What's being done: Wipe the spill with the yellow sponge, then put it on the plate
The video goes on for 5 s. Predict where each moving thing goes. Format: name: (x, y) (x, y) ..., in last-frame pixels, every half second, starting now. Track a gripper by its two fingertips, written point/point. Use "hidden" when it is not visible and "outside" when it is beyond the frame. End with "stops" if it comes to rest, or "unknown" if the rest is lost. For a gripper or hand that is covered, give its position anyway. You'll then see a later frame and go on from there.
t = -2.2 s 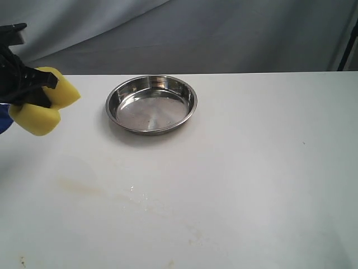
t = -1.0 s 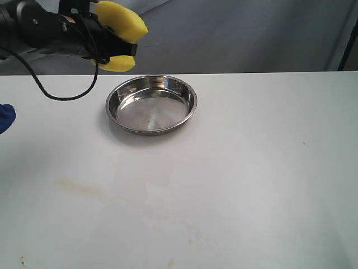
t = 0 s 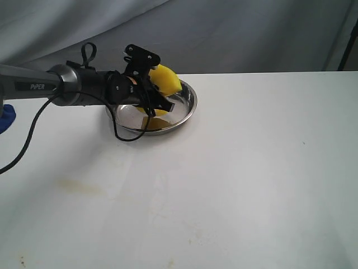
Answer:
yellow sponge: (159, 90) (169, 100) (167, 100) (155, 105) stops
robot's left gripper: (153, 92)/(158, 95) (140, 90)/(171, 108) (132, 75)/(163, 98) (64, 62)/(101, 82) (8, 44)/(55, 65) (12, 73)/(60, 92) outside/(1, 109) outside stops

